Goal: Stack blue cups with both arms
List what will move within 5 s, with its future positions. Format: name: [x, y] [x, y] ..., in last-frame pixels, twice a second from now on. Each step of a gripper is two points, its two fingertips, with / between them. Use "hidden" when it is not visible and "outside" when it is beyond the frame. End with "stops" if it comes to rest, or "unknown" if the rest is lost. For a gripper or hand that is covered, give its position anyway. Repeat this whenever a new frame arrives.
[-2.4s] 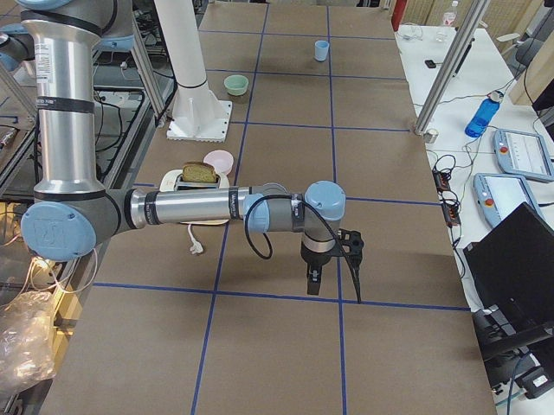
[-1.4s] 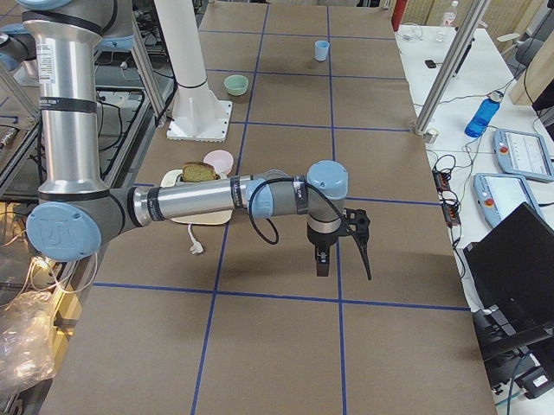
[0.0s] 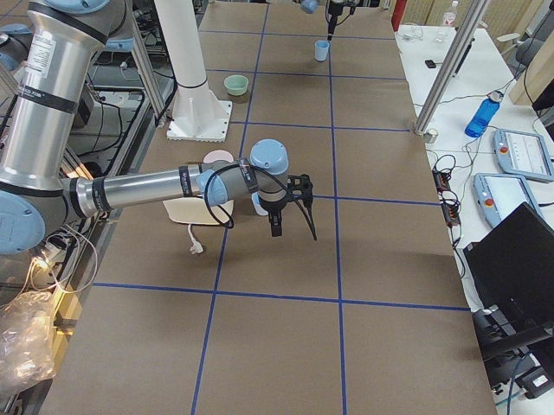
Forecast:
light blue cup: [321, 50] [321, 50] [321, 50] [320, 50] [322, 50] [324, 54] [323, 72] [317, 86] [312, 96] [307, 105] [304, 110]
robot's left gripper: [331, 34]/[329, 39] [327, 35]/[325, 40] [324, 38]/[323, 42] [322, 41]/[320, 44] [322, 43]/[322, 43] [324, 45]/[324, 45] [320, 64]/[320, 64] [315, 79]/[315, 79] [310, 91]/[311, 92] [304, 99]/[304, 99] [302, 102]/[302, 102]
robot's right gripper: [274, 206]/[277, 233] [271, 205]/[275, 230] [269, 203]/[274, 228] [270, 202]/[274, 227] [269, 201]/[274, 226] [269, 198]/[274, 222] [268, 198]/[272, 220] [267, 196]/[271, 217] [264, 198]/[268, 218] [266, 195]/[270, 214] [266, 198]/[270, 213]

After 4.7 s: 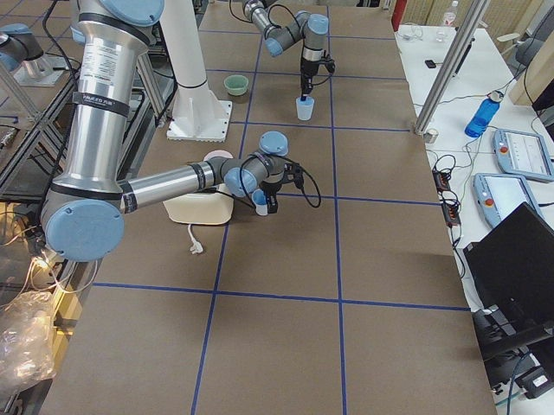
light blue cup: [261, 202] [261, 202] [262, 202] [263, 201] [265, 199] [283, 176] [295, 149] [307, 121] [311, 106] [309, 100] [306, 99]
robot's left gripper: [303, 100]/[303, 100] [302, 103]/[302, 103] [300, 108]/[300, 108] [300, 108]/[300, 109] [300, 104]/[302, 110] [307, 95]/[308, 101] [317, 76]/[317, 80] [325, 58]/[324, 63] [328, 47]/[326, 51] [328, 41]/[325, 45] [327, 39]/[324, 44]
robot's right gripper: [267, 195]/[271, 213] [266, 198]/[270, 213] [267, 201]/[270, 212] [268, 206]/[268, 207] [269, 203]/[269, 203] [287, 180]/[287, 181] [308, 140]/[308, 140] [312, 119]/[312, 119] [313, 110]/[313, 110] [310, 102]/[310, 103] [307, 103]/[307, 103]

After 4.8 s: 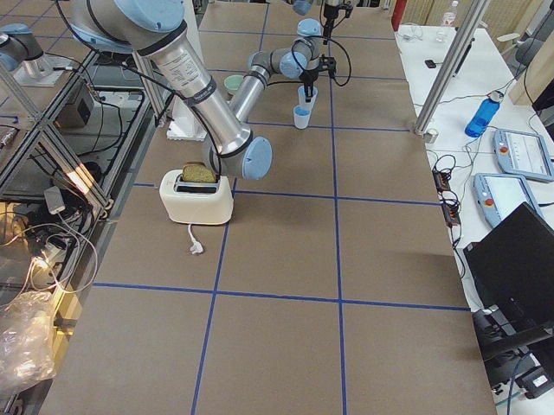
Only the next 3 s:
light blue cup: [307, 98] [305, 100] [303, 102] [302, 112] stops
robot's left gripper: [327, 39]/[325, 44] [327, 39]/[324, 44] [326, 39]/[324, 44] [327, 39]/[324, 43] [330, 32]/[328, 37] [331, 17]/[328, 23] [324, 5]/[320, 12]
robot's right gripper: [308, 102]/[308, 102] [305, 105]/[305, 105] [304, 105]/[304, 106] [306, 101]/[306, 108] [329, 100]/[329, 117] [356, 132]/[356, 151] [358, 188]/[357, 210]

